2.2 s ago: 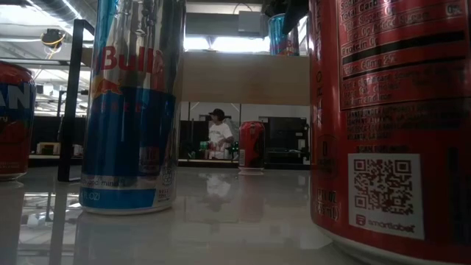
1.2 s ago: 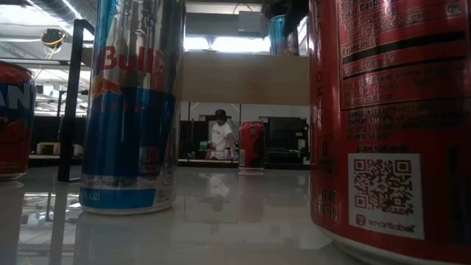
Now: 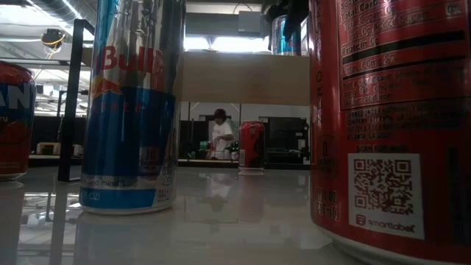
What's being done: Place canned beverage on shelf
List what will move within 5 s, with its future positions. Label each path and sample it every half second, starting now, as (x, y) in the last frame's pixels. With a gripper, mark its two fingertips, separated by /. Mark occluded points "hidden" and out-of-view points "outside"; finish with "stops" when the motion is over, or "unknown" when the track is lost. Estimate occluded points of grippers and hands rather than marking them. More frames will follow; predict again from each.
robot's right gripper: (285, 33)/(271, 47) (285, 34)/(271, 47) (284, 14)/(272, 30) (294, 11)/(280, 28) (293, 13)/(279, 30) (291, 26)/(277, 41) (288, 29)/(279, 40) (283, 30)/(282, 42) (280, 31)/(285, 43) (283, 32)/(288, 43) (279, 22)/(285, 35)

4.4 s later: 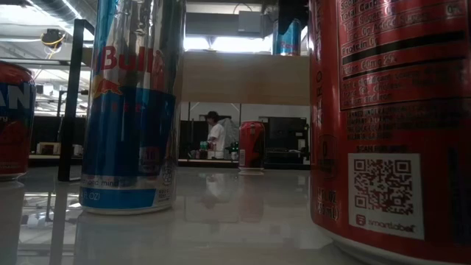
robot's right gripper: (281, 31)/(287, 43) (279, 22)/(285, 34) (278, 24)/(285, 36) (278, 23)/(285, 35) (278, 23)/(285, 35) (278, 25)/(285, 36) (278, 26)/(284, 37) (277, 27)/(284, 38) (276, 30)/(282, 41) stops

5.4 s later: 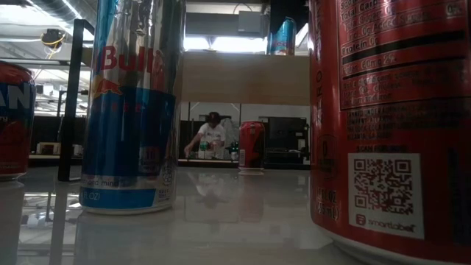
robot's left gripper: outside outside outside outside outside outside outside outside (163, 2)/outside (159, 25)/(155, 11) (165, 34)/(163, 22)
robot's right gripper: (274, 30)/(284, 42) (274, 28)/(284, 41) (273, 27)/(285, 42) (273, 24)/(284, 39) outside/(291, 15) outside/(297, 3) stops

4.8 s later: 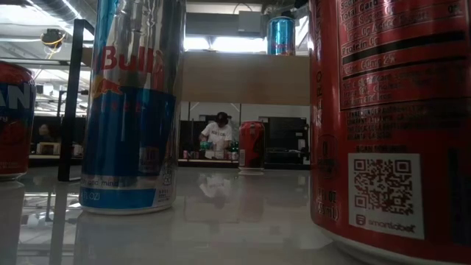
blue and silver Red Bull can: hidden (171, 13) (216, 20) (249, 26) (251, 26) (253, 26) (253, 26) (250, 30) stops
robot's left gripper: (164, 28)/(161, 15) (169, 35)/(173, 25) (206, 33)/(216, 20) (241, 36)/(253, 24) (240, 38)/(255, 24) (243, 36)/(258, 21) (243, 36)/(258, 21) (241, 39)/(261, 19) (240, 31)/(258, 9) (227, 8)/outside (208, 41)/(218, 29)
robot's right gripper: outside/(295, 5) outside/(297, 5) outside outside outside outside outside outside outside outside outside

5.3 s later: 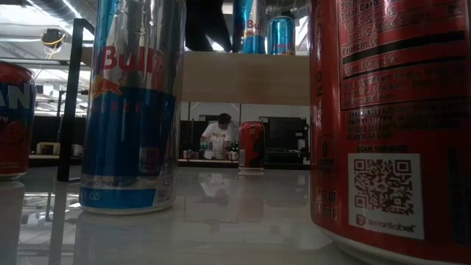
blue and silver Red Bull can: (249, 31) (257, 32) (265, 34) (276, 36) (285, 37) stops
robot's left gripper: (216, 62)/(229, 52) (234, 61)/(250, 46) (227, 64)/(244, 52) (239, 56)/(258, 41) (248, 65)/(268, 50) (250, 61)/(271, 46) (245, 43)/(260, 23) (192, 12)/outside outside stops

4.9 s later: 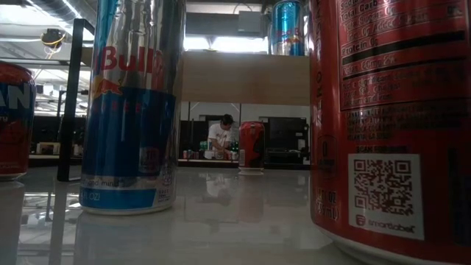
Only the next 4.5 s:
robot's left gripper: outside outside outside outside (186, 3)/outside (188, 19)/outside (187, 21)/(197, 1) (187, 21)/(196, 0) (186, 22)/(195, 1) (184, 24)/(192, 4)
robot's right gripper: outside outside outside outside (283, 25)/(284, 38) (265, 57)/(266, 70) (247, 71)/(250, 79) (245, 86)/(248, 93) (244, 103)/(247, 110) (245, 111)/(249, 114)

